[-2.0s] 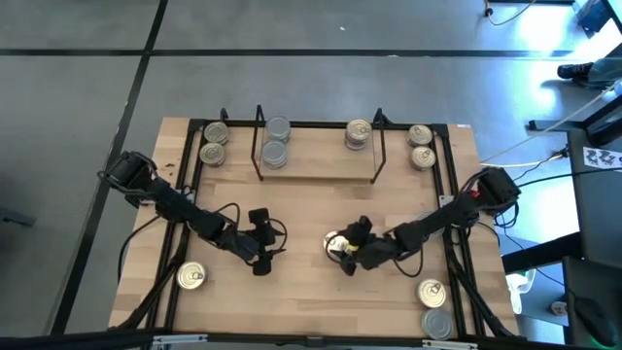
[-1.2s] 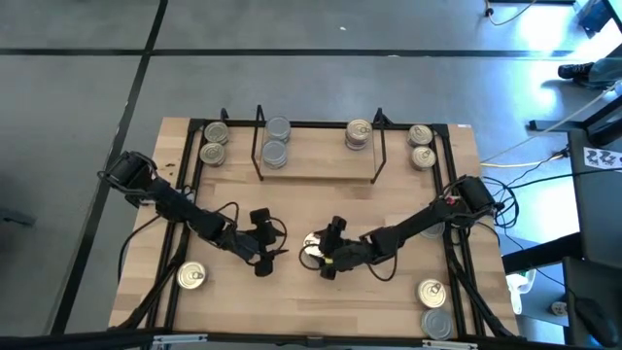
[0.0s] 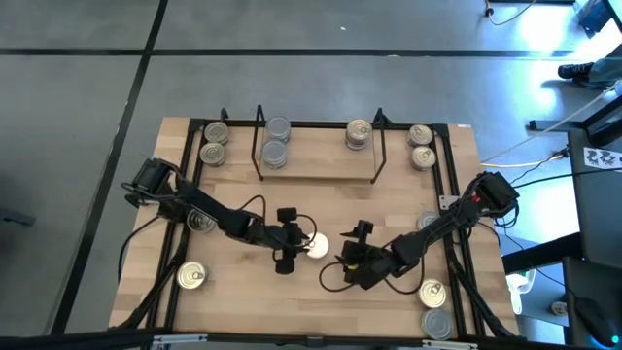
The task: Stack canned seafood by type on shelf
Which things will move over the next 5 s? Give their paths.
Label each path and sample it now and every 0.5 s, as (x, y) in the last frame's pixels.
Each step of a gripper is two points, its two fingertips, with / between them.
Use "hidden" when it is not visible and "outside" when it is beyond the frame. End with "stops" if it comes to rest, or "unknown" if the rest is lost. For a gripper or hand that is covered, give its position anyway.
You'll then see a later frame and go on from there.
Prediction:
gold pull-tab can: (316, 245) (315, 245) (314, 244) (312, 244) (311, 243) (311, 243) (310, 243) (310, 243) (309, 242) (310, 234) (313, 226)
robot's left gripper: (309, 239)/(309, 249) (306, 238)/(305, 248) (302, 237)/(302, 247) (302, 237)/(302, 247) (302, 237)/(302, 247) (302, 238)/(301, 248) (301, 238)/(301, 247) (301, 237)/(301, 247) (302, 238)/(302, 247) (298, 232)/(298, 242) (291, 230)/(291, 240)
robot's right gripper: (335, 256)/(340, 236) (331, 261)/(333, 241) (326, 260)/(323, 242) (325, 258)/(319, 244) (322, 253)/(315, 241) (322, 252)/(313, 239) (319, 250)/(310, 238) (317, 249)/(311, 240) (315, 250)/(310, 240) (313, 247)/(311, 234) (315, 237)/(315, 226)

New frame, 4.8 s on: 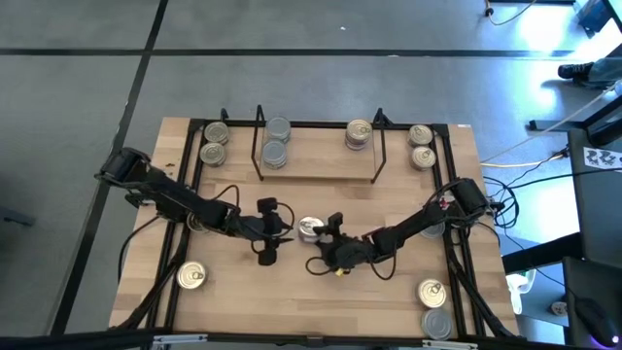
gold pull-tab can: (311, 229) (316, 218) (325, 202) (341, 180) (348, 172) (354, 166) (360, 160) stops
robot's left gripper: (293, 229)/(293, 239) (290, 234)/(290, 245) (289, 235)/(289, 246) (289, 239)/(288, 249) (289, 239)/(288, 249) (289, 239)/(288, 249) (289, 239)/(288, 249) (289, 239)/(288, 249) (291, 235)/(291, 246) (253, 220)/(255, 229) (204, 206)/(209, 215)
robot's right gripper: (314, 240)/(314, 228) (317, 231)/(318, 221) (322, 217)/(324, 208) (338, 191)/(342, 182) (347, 180)/(350, 170) (354, 171)/(358, 161) (356, 171)/(360, 159) (349, 185)/(354, 168) (325, 242)/(327, 223) (328, 250)/(332, 232) (329, 250)/(333, 232)

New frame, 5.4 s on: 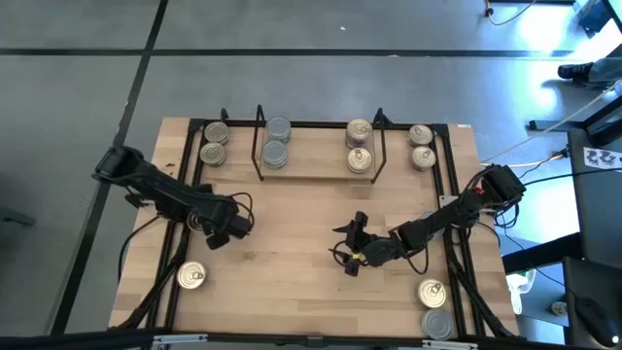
gold pull-tab can: (201, 220) (208, 224) (213, 227) hidden hidden (294, 243) stops
robot's left gripper: (205, 213)/(208, 222) (207, 214)/(208, 224) (233, 225)/(233, 234) (265, 235)/(264, 245) (295, 240)/(293, 250) (295, 236)/(293, 246) (289, 236)/(288, 246) (286, 237)/(284, 247) stops
robot's right gripper: (329, 250)/(333, 232) (329, 250)/(333, 232) (329, 251)/(333, 233) (329, 251)/(333, 233) (329, 250)/(333, 232) (328, 249)/(332, 231) (328, 249)/(332, 231) (327, 249)/(332, 231) (324, 256)/(325, 236) (322, 258)/(321, 238) (311, 264)/(309, 246)

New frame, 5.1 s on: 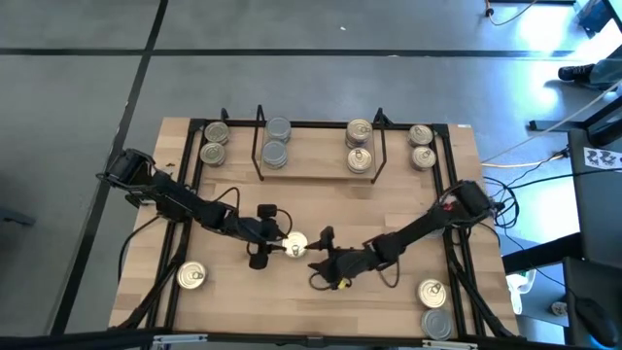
gold pull-tab can: (294, 244) (294, 244) (294, 244) (294, 243) (296, 243) (310, 228) (335, 194) (345, 178) (355, 162) (359, 156) (358, 156)
robot's left gripper: (284, 239)/(283, 249) (283, 239)/(282, 249) (283, 239)/(282, 248) (283, 239)/(282, 248) (284, 237)/(283, 246) (272, 228)/(272, 238) (274, 222)/(276, 231) stops
robot's right gripper: (308, 264)/(305, 247) (305, 255)/(298, 242) (306, 251)/(298, 241) (301, 251)/(293, 241) (299, 248)/(294, 241) (311, 240)/(308, 230) (333, 200)/(334, 189) (348, 162)/(352, 151) (357, 157)/(361, 147) (359, 155)/(363, 145) (354, 164)/(360, 148)

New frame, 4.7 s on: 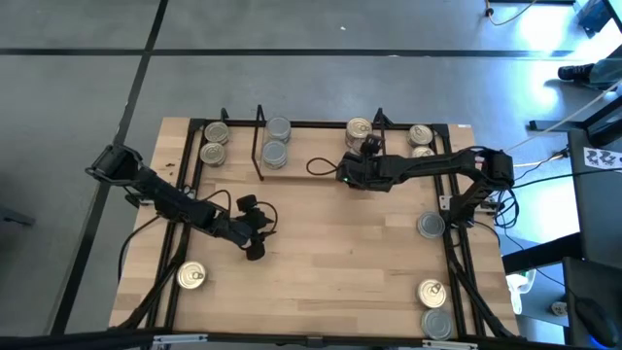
robot's left gripper: (274, 222)/(276, 231) (274, 222)/(276, 231) (274, 222)/(276, 231) (274, 222)/(276, 231) (274, 222)/(276, 231) (274, 222)/(276, 231) (276, 222)/(277, 232) (289, 220)/(290, 230) (277, 230)/(275, 248) (223, 260)/(222, 277) (191, 267)/(191, 280)
robot's right gripper: (358, 158)/(363, 145) (353, 165)/(358, 150) (352, 165)/(359, 150) (349, 165)/(356, 150) (347, 167)/(355, 152) (349, 168)/(356, 153) (329, 220)/(332, 202) (324, 266)/(326, 247) (324, 266)/(327, 248) (322, 260)/(326, 242) (322, 260)/(326, 242)

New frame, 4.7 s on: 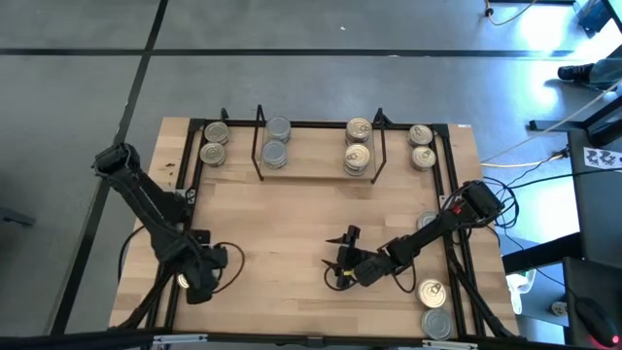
gold pull-tab can: (191, 275) hidden hidden hidden (259, 263) (286, 260) (300, 256) (308, 253) stops
robot's left gripper: (206, 264)/(207, 279) (191, 269)/(191, 282) (199, 270)/(199, 281) (227, 264)/(227, 276) (252, 259)/(250, 271) (283, 256)/(280, 267) (308, 248)/(306, 260) (302, 245)/(300, 258) (302, 242)/(300, 254) stops
robot's right gripper: (322, 260)/(326, 242) (322, 260)/(326, 242) (322, 260)/(326, 243) (322, 260)/(326, 242) (322, 260)/(326, 242) (322, 260)/(326, 242) (322, 260)/(326, 242) (322, 260)/(326, 242) (322, 260)/(326, 243) (322, 260)/(326, 243) (318, 272)/(317, 254)

